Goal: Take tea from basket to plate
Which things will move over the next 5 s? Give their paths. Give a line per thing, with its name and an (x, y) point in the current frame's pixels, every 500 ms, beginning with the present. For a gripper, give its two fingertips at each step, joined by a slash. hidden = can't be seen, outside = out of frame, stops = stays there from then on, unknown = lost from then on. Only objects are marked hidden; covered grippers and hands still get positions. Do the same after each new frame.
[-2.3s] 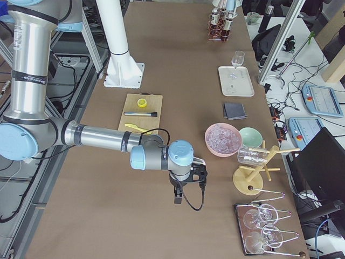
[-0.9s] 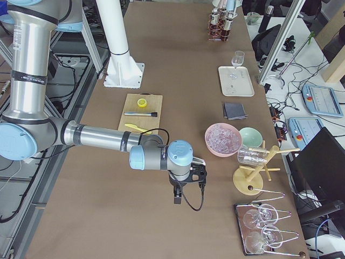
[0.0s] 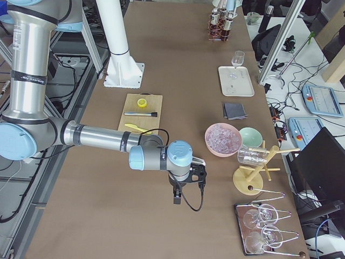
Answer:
robot's left gripper: outside/(186, 2) outside/(186, 1) outside/(186, 1) outside/(194, 0) outside outside outside outside (218, 1)/outside (218, 3)/(228, 2) (221, 4)/(224, 3)

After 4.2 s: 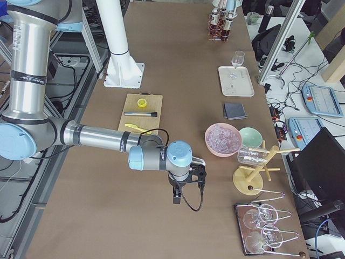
tea bottle with white cap: (226, 28) (224, 26) (222, 25) (218, 27) (209, 38) (199, 49) (188, 62) (179, 73) (179, 74) stops
copper wire bottle basket: (219, 26) (217, 24) (215, 23) (210, 25) (200, 36) (190, 46) (179, 58) (171, 67) (171, 68) stops
robot's left gripper: (218, 2)/(228, 1) (219, 4)/(226, 3) (222, 2)/(224, 2) outside (204, 4)/(207, 4) (193, 17)/(196, 17) (181, 34)/(185, 34) (174, 43)/(177, 43) stops
robot's right gripper: (178, 180)/(177, 199) (178, 180)/(177, 199) (178, 180)/(177, 199) (178, 180)/(176, 200) (178, 180)/(176, 200) (177, 181)/(176, 200) (177, 181)/(176, 200) (178, 180)/(177, 200) (178, 180)/(177, 200) (180, 176)/(179, 195) (185, 154)/(188, 172)

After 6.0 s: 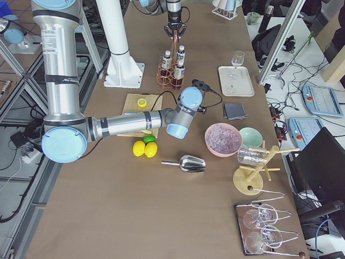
robot's right gripper: (185, 102)/(199, 109) (184, 77)/(199, 79) (176, 68)/(190, 69) (169, 62)/(183, 64) (170, 62)/(184, 64) (174, 61)/(187, 63) (173, 62)/(184, 64) (175, 63)/(181, 64) (176, 60)/(181, 61) (181, 49)/(186, 50) (196, 36)/(201, 37)

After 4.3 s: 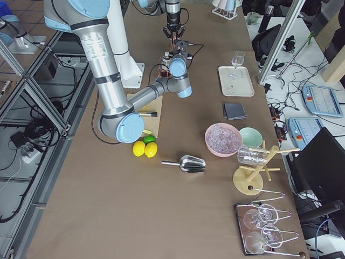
tea bottle with white cap: hidden hidden (209, 56) (218, 62) (232, 72) (234, 74) (235, 76) stops
copper wire bottle basket: (170, 71) (171, 71) (171, 71) (175, 68) (183, 61) (193, 49) (203, 37) (212, 27) (217, 25) (221, 23) (222, 23)
robot's left gripper: (173, 45)/(177, 45) (173, 45)/(177, 45) (173, 46)/(177, 46) (177, 42)/(181, 42) (188, 31)/(191, 31) (197, 22)/(201, 22) (208, 9)/(211, 9) (219, 3)/(222, 2) (226, 1)/(229, 1) outside outside
robot's right gripper: (179, 54)/(184, 54) (191, 39)/(197, 40) (206, 40)/(211, 41) (226, 50)/(231, 51) (239, 59)/(243, 61) (245, 63)/(249, 65) (243, 63)/(246, 66) (240, 65)/(243, 68) (238, 63)/(245, 68) (236, 56)/(247, 62) (228, 66)/(239, 73)

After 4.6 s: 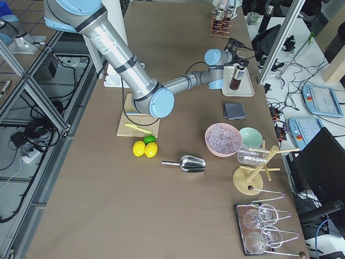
robot's left gripper: outside outside outside outside outside outside outside/(190, 1) outside/(184, 2) stops
robot's right gripper: (236, 57)/(247, 63) (225, 69)/(236, 76) (209, 82)/(216, 94) (201, 108)/(203, 123) (189, 137)/(184, 153) (178, 156)/(175, 173) (172, 170)/(171, 188) (175, 170)/(175, 188) stops

